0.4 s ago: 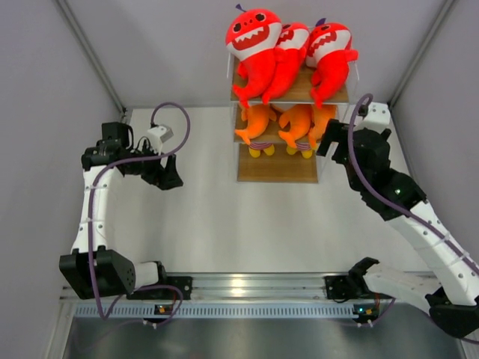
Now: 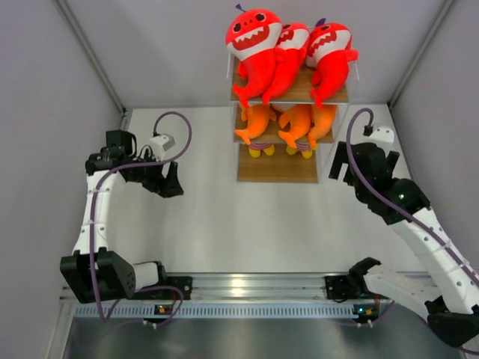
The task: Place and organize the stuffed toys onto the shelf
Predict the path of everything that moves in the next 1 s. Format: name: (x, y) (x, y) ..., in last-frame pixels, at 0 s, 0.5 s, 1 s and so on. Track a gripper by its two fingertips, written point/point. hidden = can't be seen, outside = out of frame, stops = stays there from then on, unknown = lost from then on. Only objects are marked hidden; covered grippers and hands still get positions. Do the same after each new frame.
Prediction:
robot's left gripper: (167, 183)/(183, 192) (164, 198)/(181, 205) (162, 198)/(181, 205)
robot's right gripper: (339, 164)/(372, 171) (371, 196)/(396, 215) (365, 189)/(389, 208)

